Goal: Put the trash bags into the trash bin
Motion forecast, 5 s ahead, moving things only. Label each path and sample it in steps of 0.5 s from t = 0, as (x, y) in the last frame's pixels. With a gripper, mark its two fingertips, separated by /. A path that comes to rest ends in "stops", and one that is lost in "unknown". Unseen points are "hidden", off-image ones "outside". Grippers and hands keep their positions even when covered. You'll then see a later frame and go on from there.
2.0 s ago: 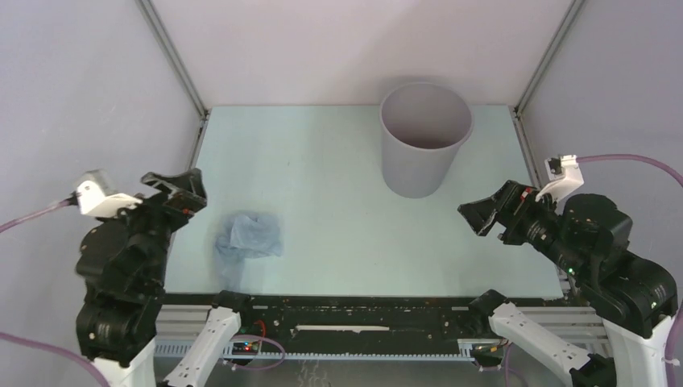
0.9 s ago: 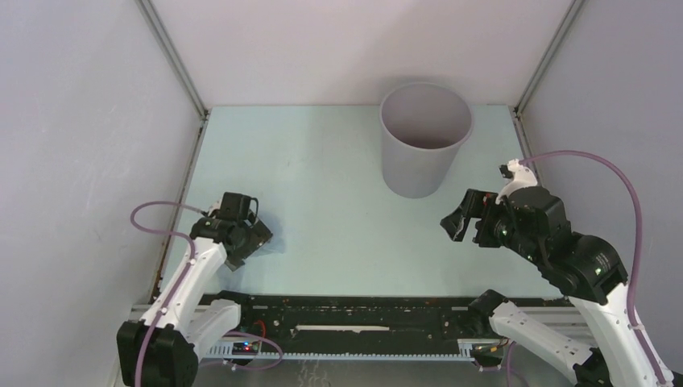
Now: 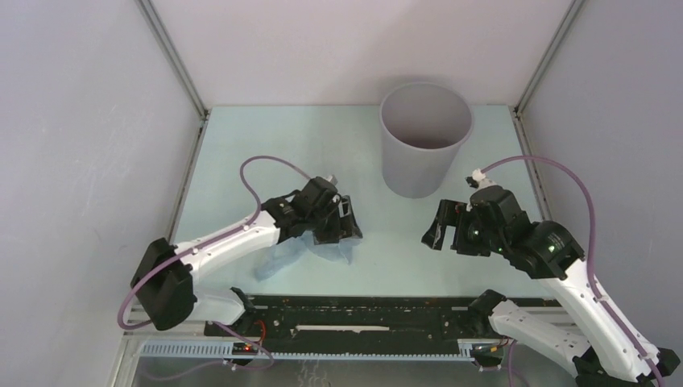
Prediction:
light blue plastic trash bag: (315, 245) (317, 242) (320, 243) (336, 246) (363, 244) (373, 245) (375, 251) (375, 254) (371, 257) (357, 243) (341, 221)
robot's left gripper: (339, 239)/(360, 234) (271, 220)/(299, 210) (252, 256)/(279, 238) (265, 258)/(292, 242) (305, 252)/(332, 252) (308, 263)/(333, 272) (316, 245)/(316, 245) (293, 240)/(316, 238) (298, 250)/(327, 247) (307, 250)/(307, 250) (275, 211)/(275, 211)
robot's right gripper: (424, 239)/(455, 243) (391, 239)/(421, 240) (321, 231)/(350, 219) (369, 244)/(371, 243) (385, 231)/(386, 231) (395, 233)/(396, 234) (408, 231)/(423, 234) (396, 244)/(414, 238) (382, 264)/(400, 258) (393, 257)/(394, 257) (390, 233)/(390, 233)

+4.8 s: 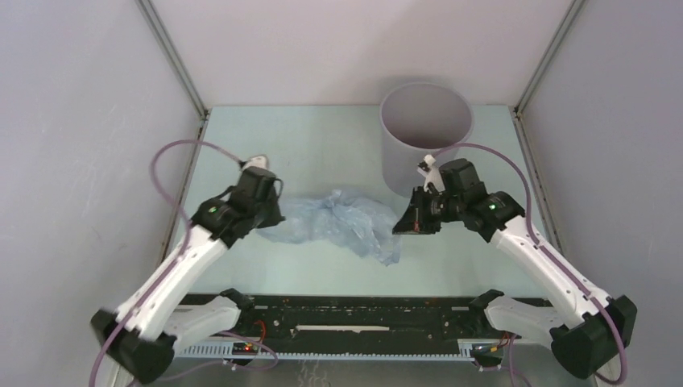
light blue plastic trash bag: (339, 222) (343, 219) (341, 215) (337, 212) (332, 212) (344, 212) (354, 218) (340, 215) (309, 211) (305, 199) (303, 186)
robot's left gripper: (278, 214)/(278, 214) (286, 214)/(286, 214) (309, 219)/(309, 219) (314, 212)/(314, 212) (311, 216)/(311, 216) (291, 219)/(316, 214) (305, 234)/(326, 229) (296, 220)/(296, 220) (263, 218)/(263, 218) (236, 124)/(236, 124) (263, 228)/(263, 228)
robot's right gripper: (393, 232)/(393, 232) (393, 229)/(399, 234) (399, 256)/(420, 247) (378, 250)/(400, 237) (384, 230)/(392, 224) (388, 227)/(388, 227) (395, 251)/(395, 251) (374, 237)/(374, 237) (346, 213)/(346, 213) (310, 140)/(310, 140) (362, 247)/(362, 247)

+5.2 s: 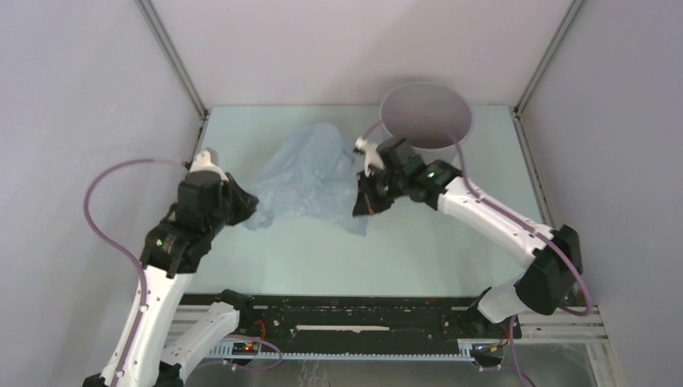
light blue plastic trash bag: (307, 183) (300, 137) (304, 209) (300, 216) (290, 222) (291, 221) (293, 217) (321, 201) (350, 185) (440, 187) (510, 223)
robot's left gripper: (256, 198)/(256, 198) (219, 166)/(219, 166) (243, 200)/(243, 200) (257, 178)/(257, 178) (264, 183)/(264, 183) (270, 178)/(270, 178) (267, 168)/(267, 168) (273, 164)/(273, 164) (275, 154)/(278, 152) (240, 143)/(256, 132) (332, 135)/(355, 120)
robot's right gripper: (354, 215)/(354, 215) (346, 164)/(346, 164) (340, 221)/(340, 221) (354, 201)/(354, 201) (378, 209)/(401, 199) (348, 243)/(368, 230) (359, 253)/(380, 240) (389, 219)/(389, 219) (397, 162)/(397, 162) (486, 153)/(486, 153) (564, 178)/(564, 178)

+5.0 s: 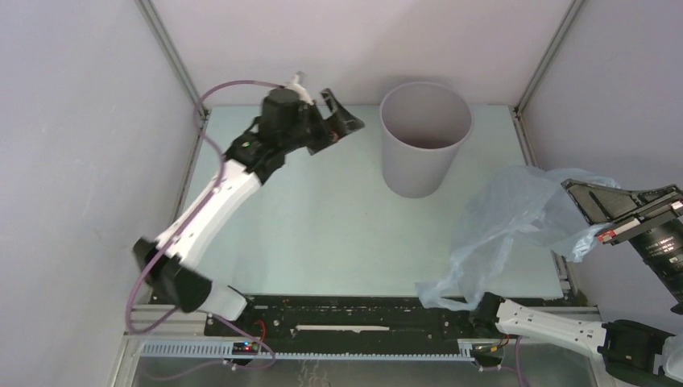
light blue plastic trash bag: (510, 223) (528, 272) (519, 249) (493, 222) (477, 210) (426, 204) (400, 180) (372, 177) (365, 170) (363, 154) (363, 154)
grey trash bin: (424, 138) (424, 138) (424, 138) (425, 151) (393, 169) (381, 177) stops
robot's left gripper: (338, 137)/(362, 123) (379, 132)/(398, 121) (387, 138)/(396, 132) (386, 134)/(388, 133) (347, 153)/(350, 152) (335, 168)/(337, 167) (332, 170)/(334, 169) (318, 177)/(333, 167) (269, 191)/(288, 179) (253, 172)/(252, 169) (275, 161)/(283, 143)
robot's right gripper: (564, 178)/(564, 178) (558, 179)/(558, 179) (540, 164)/(540, 164) (520, 143)/(520, 143) (488, 104)/(488, 104) (357, 73)/(357, 73) outside (369, 51)/(369, 51) (378, 59)/(378, 59) (376, 68)/(376, 68) (376, 64)/(376, 64)

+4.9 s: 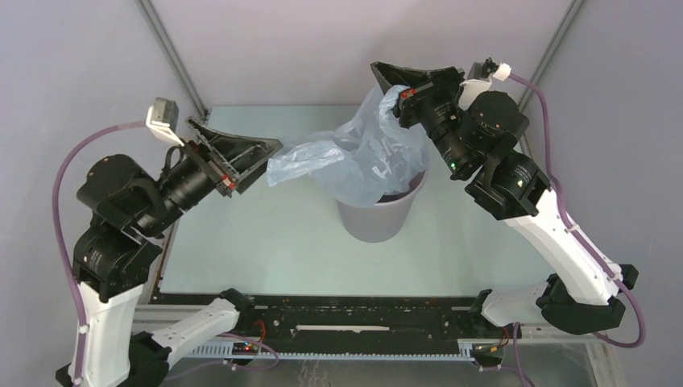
light blue plastic trash bag: (363, 154) (365, 154) (372, 153) (380, 155) (373, 170) (377, 170) (377, 171) (375, 173) (372, 175) stops
robot's left gripper: (276, 155)/(281, 138) (299, 166)/(298, 152) (296, 120)/(296, 119) (343, 115)/(343, 115) (308, 156)/(308, 156) (335, 165)/(335, 165) (318, 168)/(318, 168) (321, 187)/(321, 187) (317, 192)/(317, 192) (317, 187)/(317, 187) (320, 184)/(320, 184)
robot's right gripper: (376, 64)/(376, 64) (373, 66)/(373, 66) (389, 88)/(389, 88) (438, 121)/(438, 121) (427, 168)/(427, 168) (416, 168)/(416, 168) (425, 177)/(441, 181) (427, 153)/(450, 165) (413, 160)/(435, 180) (421, 155)/(446, 175) (407, 175)/(433, 192)

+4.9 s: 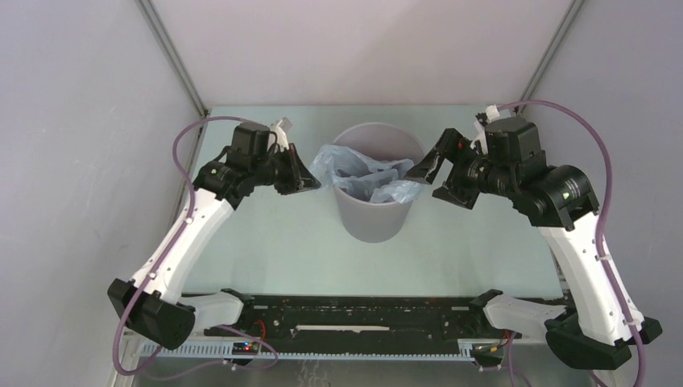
light blue plastic trash bag: (369, 175) (367, 175) (376, 178) (383, 174) (382, 174) stops
robot's left gripper: (320, 185)/(320, 185) (319, 185)/(319, 185) (308, 184)/(308, 184) (287, 169)/(287, 169) (293, 169)/(293, 169) (295, 171)/(295, 171) (294, 172)/(294, 172) (282, 177)/(293, 174) (271, 135)/(299, 137) (307, 139)/(325, 144) (316, 147)/(326, 149)
robot's right gripper: (408, 175)/(434, 192) (398, 168)/(417, 192) (438, 180)/(438, 180) (452, 167)/(452, 167) (441, 159)/(467, 160) (433, 163)/(452, 149) (427, 158)/(448, 133) (425, 148)/(426, 148) (420, 154)/(420, 154) stops

